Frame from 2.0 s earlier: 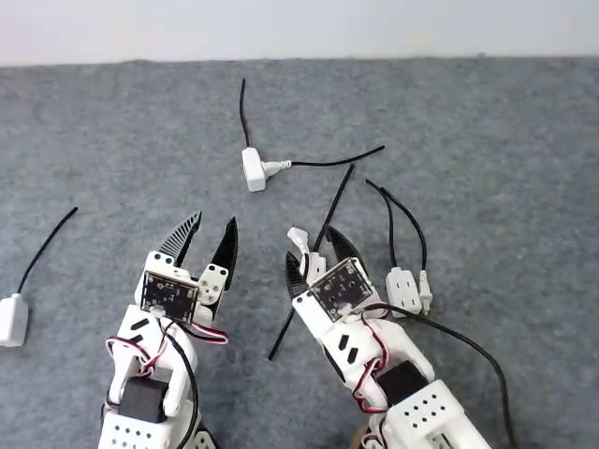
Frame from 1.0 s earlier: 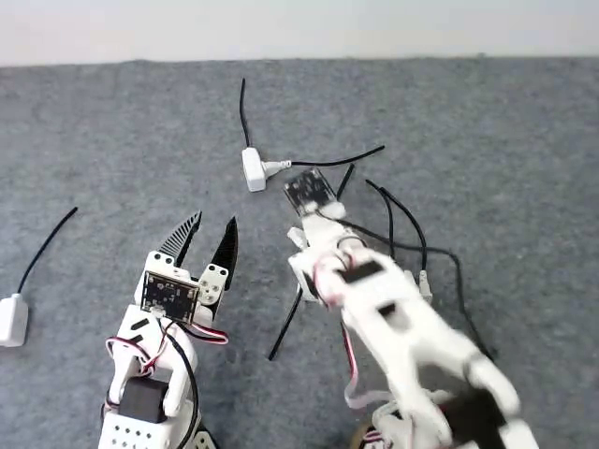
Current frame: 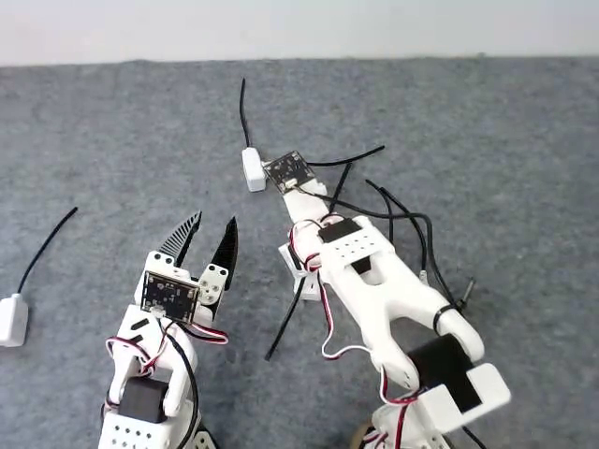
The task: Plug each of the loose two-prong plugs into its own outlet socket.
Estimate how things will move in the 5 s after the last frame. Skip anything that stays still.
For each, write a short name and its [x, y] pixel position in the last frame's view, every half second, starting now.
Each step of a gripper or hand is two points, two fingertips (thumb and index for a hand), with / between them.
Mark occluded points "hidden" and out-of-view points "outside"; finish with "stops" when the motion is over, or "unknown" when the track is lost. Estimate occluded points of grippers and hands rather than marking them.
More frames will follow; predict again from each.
left gripper: [200, 211]/[234, 216] [200, 211]/[234, 216] [200, 211]/[234, 216] [200, 211]/[234, 216] [200, 211]/[234, 216] [200, 211]/[234, 216] [200, 217]/[233, 221] [201, 218]/[235, 223] [204, 218]/[238, 224] [206, 218]/[240, 224] [216, 227]/[254, 239]
right gripper: [298, 253]/[326, 238] [290, 255]/[316, 238] [292, 253]/[311, 240] [296, 249]/[308, 241] [303, 244]/[313, 237] [311, 238]/[321, 231] [294, 248]/[305, 239] [289, 253]/[300, 244] [288, 256]/[299, 246] [287, 259]/[298, 249] [284, 269]/[298, 257]

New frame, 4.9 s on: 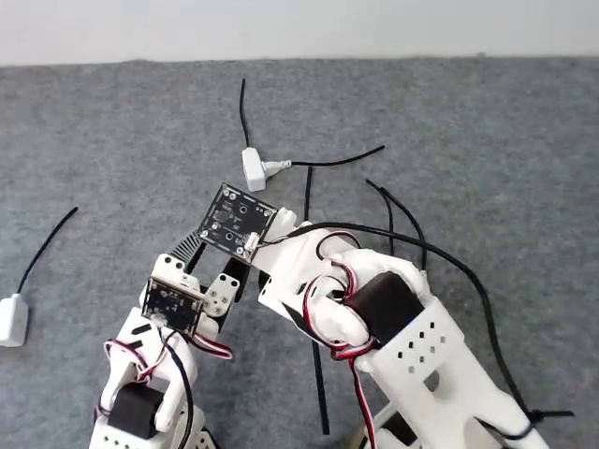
white two-prong plug: hidden hidden [254, 401] [254, 401] [254, 401] [254, 401] [254, 401] hidden [241, 301] [170, 221] [197, 205]
left gripper: [212, 224]/[250, 233] [236, 241]/[271, 261] [245, 247]/[279, 266] [194, 224]/[227, 231] [164, 231]/[199, 231] [168, 282]/[208, 286] [169, 302]/[212, 309] stops
right gripper: [285, 268]/[297, 257] [281, 272]/[301, 254] [282, 268]/[310, 243] [299, 244]/[330, 223] [310, 230]/[342, 211] [311, 230]/[342, 211] [311, 230]/[343, 211] [311, 230]/[343, 211] [314, 221]/[343, 202] [287, 251]/[320, 221] [291, 265]/[325, 227]
human hand: outside outside outside outside outside outside [272, 417]/[262, 399] [270, 414]/[270, 395] [234, 315]/[234, 294] [165, 236]/[168, 214] [192, 217]/[206, 193]

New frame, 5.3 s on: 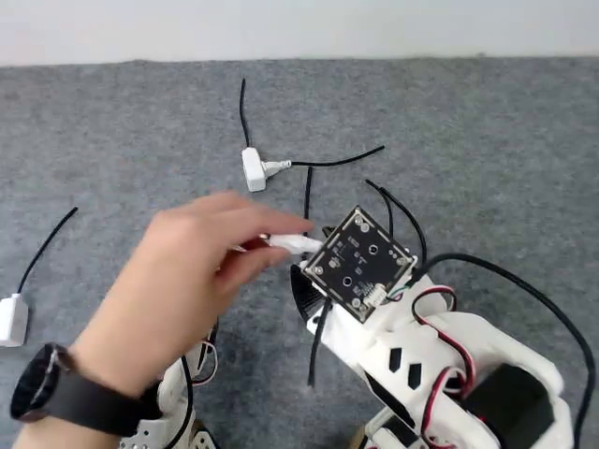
white two-prong plug: [292, 243] [289, 257] [286, 271] [284, 280] hidden hidden hidden hidden hidden hidden hidden
left gripper: [169, 302]/[212, 308] [169, 302]/[212, 308] [169, 302]/[212, 308] [169, 302]/[212, 307] [169, 301]/[212, 307] [169, 301]/[212, 307] [170, 301]/[212, 307] [157, 287]/[200, 295] [151, 263]/[198, 280] [185, 257]/[238, 287] [189, 258]/[247, 287]
right gripper: [292, 265]/[325, 227] [286, 272]/[313, 241] [279, 279]/[300, 255] [279, 282]/[295, 264] [289, 273]/[303, 258] [296, 261]/[308, 249] [295, 262]/[307, 250] [294, 262]/[307, 250] [295, 266]/[304, 253] [297, 278]/[300, 263] [301, 280]/[301, 266]
human hand: [287, 253]/[312, 226] [280, 264]/[315, 223] [274, 275]/[318, 219] [270, 282]/[320, 217] outside outside outside outside outside outside outside

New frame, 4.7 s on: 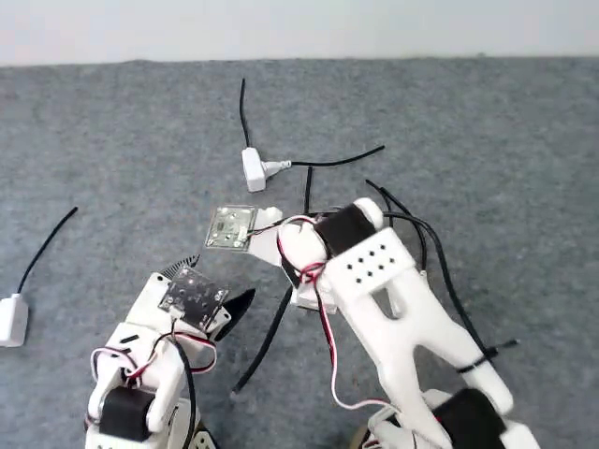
white outlet socket: [311, 285] [311, 285] [311, 285] [311, 285] [311, 286] [308, 285] [311, 280] [312, 278] [311, 277] [311, 275] [309, 270]
left gripper: [199, 255]/[255, 289] [183, 259]/[241, 286] [183, 259]/[241, 286] [183, 259]/[241, 286] [183, 259]/[241, 286] [183, 259]/[241, 286] [184, 258]/[241, 285] stops
right gripper: [298, 283]/[299, 268] [303, 279]/[303, 265] [306, 281]/[306, 267] [305, 282]/[304, 268] [306, 284]/[305, 270] [307, 283]/[307, 269] [312, 279]/[312, 265] [312, 276]/[313, 262] [310, 274]/[312, 260] [308, 273]/[312, 259] [307, 268]/[311, 254]

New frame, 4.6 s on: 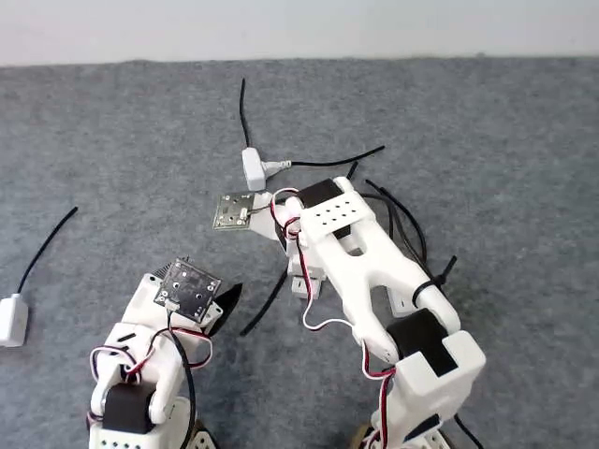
white two-prong plug: hidden hidden hidden hidden [308, 251] hidden hidden [233, 235] [233, 235] [232, 235] hidden
white outlet socket: [311, 275] [308, 268] [306, 262] [305, 262] [305, 262] [285, 258] [265, 253] [244, 249] [234, 246] [233, 246] hidden
left gripper: [188, 257]/[241, 283] [189, 258]/[242, 284] [190, 258]/[242, 284] [190, 257]/[242, 283] [190, 257]/[242, 283] [187, 257]/[241, 281] [184, 256]/[239, 280] [151, 251]/[209, 262] [157, 236]/[222, 250] [189, 230]/[255, 254] [213, 247]/[269, 274]
right gripper: [308, 272]/[312, 258] [307, 267]/[311, 253] [306, 261]/[310, 247] [321, 255]/[326, 231] [348, 245]/[355, 212] [314, 254]/[319, 223] [280, 264]/[284, 234] [263, 240]/[271, 210] [281, 172]/[308, 141] [316, 151]/[362, 114] [346, 236]/[396, 188]

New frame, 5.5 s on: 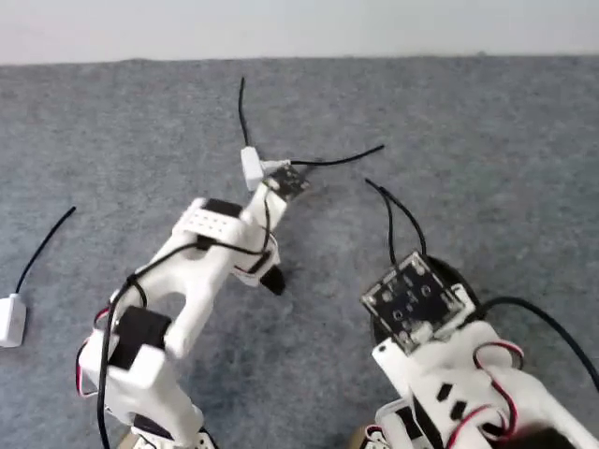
white two-prong plug: hidden [198, 187] [217, 181] hidden hidden [217, 181] [217, 181] hidden hidden [81, 182] [81, 182]
white outlet socket: hidden [190, 201] [198, 190] hidden hidden [198, 190] [198, 190] hidden hidden [62, 173] [62, 173]
left gripper: [235, 263]/[282, 293] [79, 230]/[137, 233] [94, 216]/[154, 218] [175, 202]/[235, 218] [191, 222]/[247, 243] [51, 220]/[110, 217] [185, 176]/[243, 191] [197, 192]/[254, 211] [178, 185]/[237, 201] [153, 175]/[212, 186] [183, 165]/[241, 181]
right gripper: [374, 315]/[429, 257] [383, 307]/[434, 268] [381, 309]/[431, 269] [381, 309]/[431, 269] [380, 310]/[431, 271] [376, 322]/[426, 279] [375, 322]/[424, 279] [375, 321]/[423, 279] [374, 321]/[422, 279] [374, 321]/[422, 279] [351, 290]/[397, 252]

